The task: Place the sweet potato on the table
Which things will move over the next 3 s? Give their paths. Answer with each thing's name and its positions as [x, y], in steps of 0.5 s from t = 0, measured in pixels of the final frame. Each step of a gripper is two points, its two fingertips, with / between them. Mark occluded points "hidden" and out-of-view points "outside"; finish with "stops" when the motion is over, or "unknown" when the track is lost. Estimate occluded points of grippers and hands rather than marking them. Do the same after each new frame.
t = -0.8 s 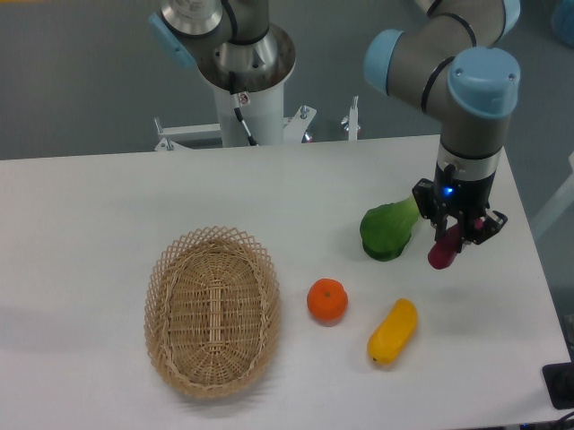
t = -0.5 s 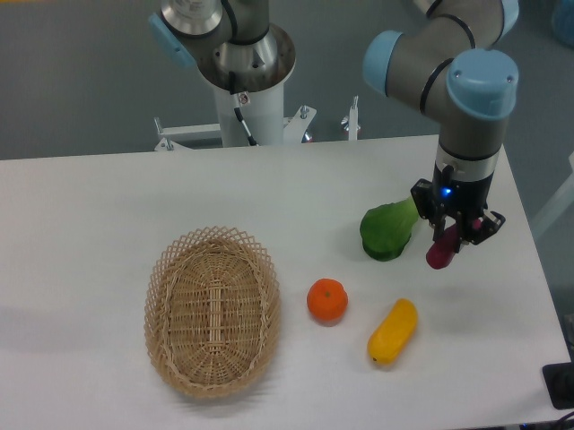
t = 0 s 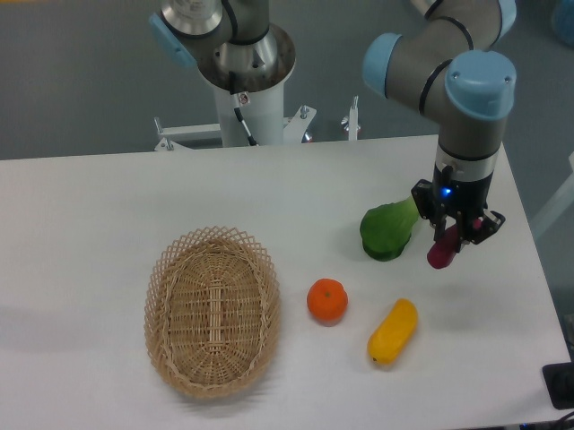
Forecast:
purple sweet potato: [447, 245] [454, 255] [453, 266] [450, 273] stops
gripper: [458, 247]/[441, 239] [462, 251]/[447, 242] [459, 270]/[445, 262] [455, 277]/[440, 268] [477, 282]/[435, 256] [485, 284]/[439, 253] [494, 244]/[448, 212]

